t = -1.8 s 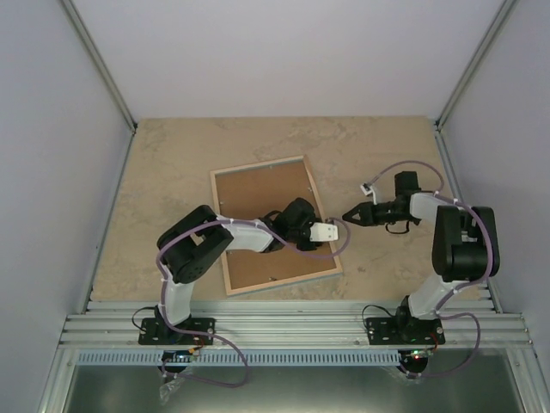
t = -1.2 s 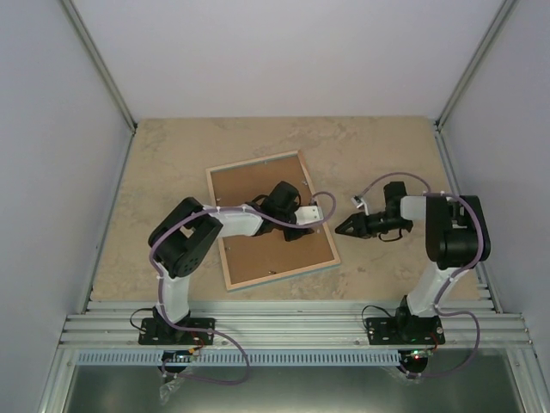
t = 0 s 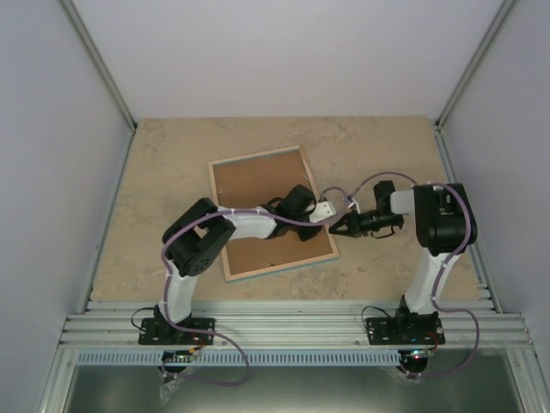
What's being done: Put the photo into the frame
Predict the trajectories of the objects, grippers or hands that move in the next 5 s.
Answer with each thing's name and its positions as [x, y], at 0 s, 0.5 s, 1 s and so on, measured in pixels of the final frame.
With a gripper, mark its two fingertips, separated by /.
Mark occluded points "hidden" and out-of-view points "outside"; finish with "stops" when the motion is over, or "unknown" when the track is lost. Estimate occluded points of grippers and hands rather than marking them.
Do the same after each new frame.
robot's left gripper: [321, 222]/[322, 224] [311, 214]/[320, 229] [305, 219]/[314, 234] [310, 212]/[317, 223] [308, 217]/[312, 230] [314, 216]/[314, 225] [307, 217]/[308, 226] [304, 220]/[304, 230] [312, 220]/[312, 227] [309, 216]/[310, 226] [296, 176]/[301, 185]
robot's right gripper: [330, 232]/[331, 232] [324, 235]/[326, 236] [324, 235]/[325, 236] [325, 231]/[326, 231] [322, 234]/[323, 234] [322, 233]/[323, 233] [318, 234]/[319, 234] [320, 235]/[323, 236] [318, 235]/[321, 235] [316, 235]/[318, 235] [318, 227]/[321, 226]

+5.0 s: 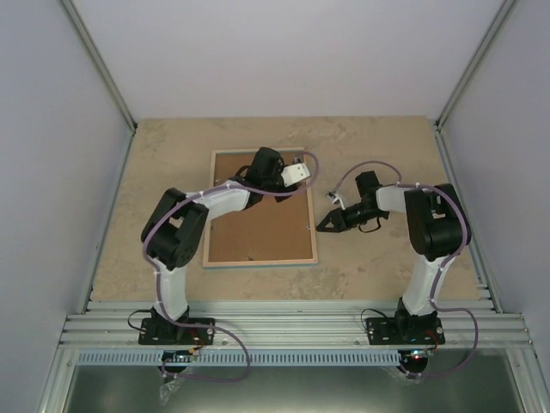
picture frame with flower photo: [260, 204] [258, 203] [257, 203] [256, 203] [259, 204] [275, 212] [297, 233] [307, 250] stops
robot's left gripper: [297, 176]/[301, 185] [300, 177]/[303, 183] [298, 177]/[299, 182] [270, 156]/[277, 168] [231, 129]/[257, 143] [215, 135]/[241, 144] [227, 166]/[245, 171] [241, 187]/[253, 194] [247, 194]/[256, 202] [253, 198]/[257, 203] [258, 198]/[259, 200]
robot's right gripper: [318, 229]/[321, 228] [310, 199]/[314, 199] [307, 198]/[309, 198] [308, 195]/[317, 192] [300, 189]/[308, 186] [309, 179]/[313, 176] [307, 192]/[308, 187] [293, 204]/[290, 195] [284, 203]/[282, 189] [279, 205]/[279, 197] [278, 205]/[278, 197]

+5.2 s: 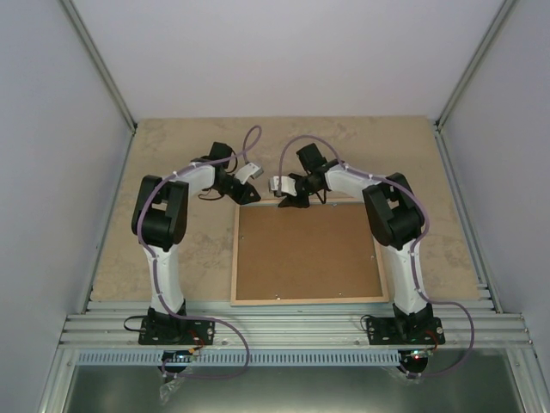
robot's right gripper: [280, 206]/[278, 197] [278, 206]/[276, 200] [279, 204]/[277, 192] [336, 191]/[335, 177] [336, 209]/[334, 198] [335, 205]/[334, 199] [335, 206]/[334, 199] [334, 203]/[334, 200] [335, 206]/[332, 195] [334, 210]/[330, 200] [333, 207]/[331, 201]

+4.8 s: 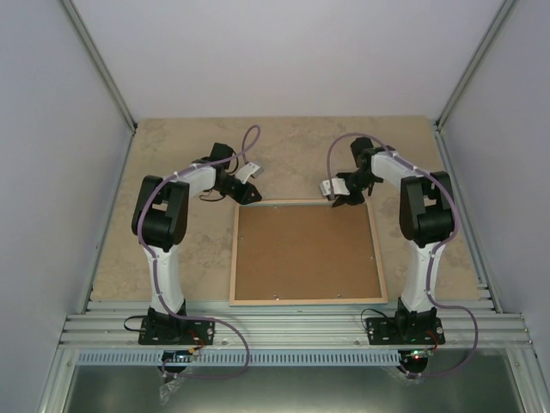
picture frame with flower photo: [306, 250] [306, 250] [306, 250] [306, 250] [306, 250] [306, 250] [305, 246] [306, 244] [303, 236] [303, 229] [299, 214]
robot's left gripper: [258, 198]/[261, 200] [258, 198]/[261, 200] [258, 198]/[261, 200] [258, 198]/[261, 200] [258, 198]/[261, 200] [258, 198]/[261, 200] [265, 181]/[273, 190] [299, 195]/[303, 203] [293, 194]/[294, 196] [288, 181]/[289, 184] [285, 172]/[287, 175]
robot's right gripper: [333, 207]/[331, 201] [334, 209]/[330, 200] [334, 209]/[328, 199] [336, 209]/[329, 200] [336, 209]/[331, 201] [335, 208]/[331, 200] [337, 194]/[335, 175] [372, 176]/[381, 169] [376, 188]/[385, 189] [362, 200]/[368, 201] [356, 191]/[357, 192]

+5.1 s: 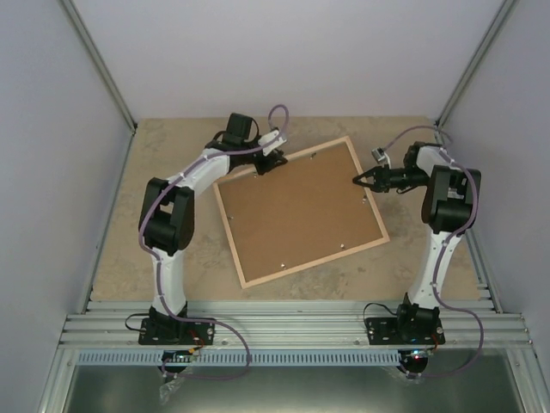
picture frame with flower photo: [297, 209] [285, 192] [273, 187] [273, 187] [273, 188] [273, 188] [275, 184] [284, 164] [292, 176] [300, 187] [304, 200]
robot's left gripper: [282, 154]/[286, 161] [254, 110]/[273, 130] [305, 145]/[320, 168] [320, 160]/[333, 182] [322, 160]/[335, 180] [324, 160]/[336, 180] [322, 160]/[332, 184] [254, 105]/[278, 128] [185, 112]/[220, 124] [159, 131]/[198, 140] [151, 151]/[192, 162]
robot's right gripper: [354, 181]/[354, 182] [336, 166]/[337, 167] [327, 161]/[329, 163] [327, 162]/[329, 164] [328, 162]/[330, 164] [328, 162]/[330, 164] [328, 163]/[330, 165] [338, 129]/[340, 129] [348, 100]/[353, 94] [303, 188]/[305, 180] [296, 257]/[292, 239]

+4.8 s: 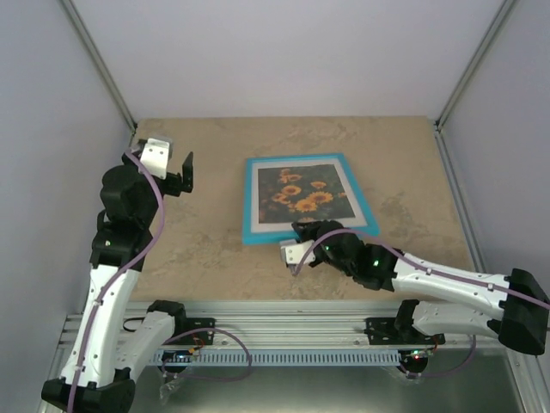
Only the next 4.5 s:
picture frame with flower photo: [305, 194] [302, 212] [302, 215] [302, 215] [302, 215] [300, 216] [293, 220] [288, 227] stops
robot's left gripper: [151, 144]/[192, 154] [152, 162]/[192, 173] [169, 170]/[204, 181] [189, 158]/[220, 165] [208, 156]/[235, 161] [228, 179]/[248, 179] [240, 186]/[251, 185] [238, 195]/[244, 194] [224, 194]/[246, 195] [161, 147]/[190, 147]
robot's right gripper: [295, 235]/[293, 223] [295, 277]/[288, 256] [276, 279]/[265, 247] [297, 180]/[310, 146] [334, 175]/[350, 149] [346, 189]/[360, 180] [340, 193]/[348, 191] [335, 208]/[342, 207] [337, 205]/[347, 203] [364, 168]/[379, 156]

